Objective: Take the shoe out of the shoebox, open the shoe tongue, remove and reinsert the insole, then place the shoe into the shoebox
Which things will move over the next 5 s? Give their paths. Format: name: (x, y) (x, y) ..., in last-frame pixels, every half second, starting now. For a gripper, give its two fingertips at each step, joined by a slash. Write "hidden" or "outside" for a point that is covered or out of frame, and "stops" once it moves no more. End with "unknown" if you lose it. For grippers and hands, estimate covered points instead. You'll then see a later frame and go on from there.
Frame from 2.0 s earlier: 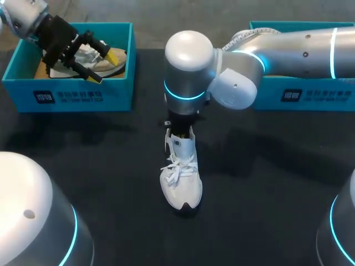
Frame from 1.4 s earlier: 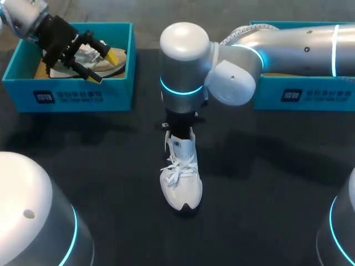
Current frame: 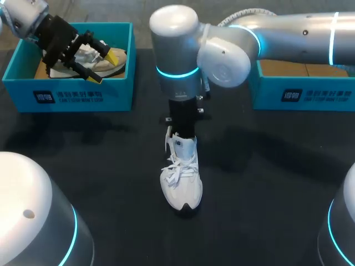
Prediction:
robot's right gripper: (187, 142)/(187, 142) (184, 142)/(184, 142) (177, 144)/(184, 144) (166, 146)/(194, 144) (165, 146)/(194, 144) (162, 151)/(193, 150) (160, 155)/(192, 156) (169, 153)/(182, 154) (173, 148)/(186, 148) (173, 145)/(187, 145) (166, 147)/(181, 147)

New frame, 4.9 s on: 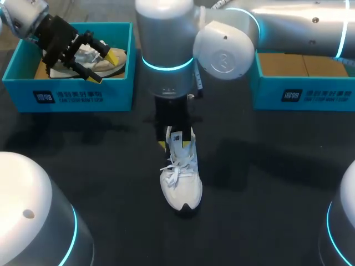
robot's right gripper: (166, 146)/(182, 146) (170, 144)/(184, 144) (176, 142)/(190, 142) (172, 136)/(187, 133) (163, 145)/(188, 128) (164, 146)/(188, 127) (169, 131)/(184, 105) (179, 118)/(178, 92) (183, 122)/(182, 97) (181, 127)/(180, 103) (181, 128)/(180, 112)

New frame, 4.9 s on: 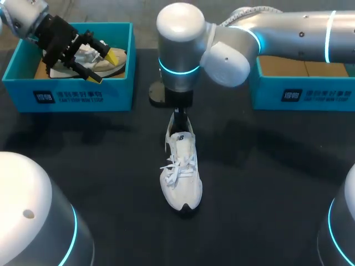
white sneaker: (181, 166) (182, 152) (184, 138) (185, 125) (186, 112) (187, 100) (220, 82) (260, 67) (278, 59) (288, 58) (304, 58)
robot's right gripper: (181, 129)/(180, 109) (181, 124)/(181, 120) (180, 111)/(180, 108) (183, 79)/(183, 76) (184, 52)/(184, 49) (184, 52)/(184, 48) (215, 40)/(215, 37) (267, 28)/(267, 25) (296, 21)/(297, 18) (296, 22)/(297, 19) (319, 19)/(320, 15)

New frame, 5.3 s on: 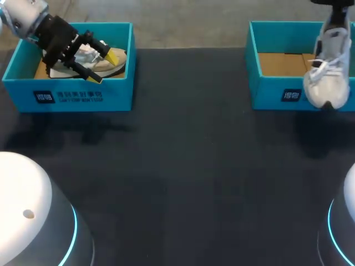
white sneaker: (330, 62) (353, 62) (353, 52) (343, 27) (332, 8) (323, 11) (322, 15) (321, 19) (318, 31) (314, 38) (311, 46)
robot's right gripper: (340, 22)/(341, 19) outside outside outside outside outside outside outside outside outside outside

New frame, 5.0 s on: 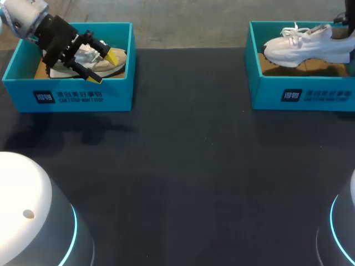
white sneaker: (311, 46) (309, 52) (309, 55) (309, 59) (309, 64) (309, 70) (308, 75) (308, 77) stops
robot's right gripper: outside (354, 49)/outside (354, 49)/outside (354, 55)/outside (354, 62)/outside outside (354, 75)/outside (352, 79)/outside (351, 81)/(354, 81) (343, 76)/outside (339, 63)/outside

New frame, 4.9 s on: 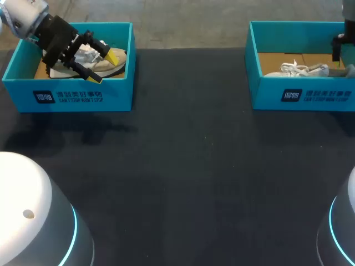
robot's left gripper: (116, 64)/(102, 80) (116, 64)/(102, 80) (116, 64)/(102, 80) (116, 64)/(102, 80) (116, 64)/(102, 80) (116, 64)/(101, 80) (106, 60)/(89, 72) (96, 54)/(76, 65) (96, 54)/(76, 64) (80, 55)/(59, 62) (69, 50)/(47, 51)
robot's right gripper: (340, 66)/outside (342, 54)/outside (339, 60)/outside (338, 68)/outside stops

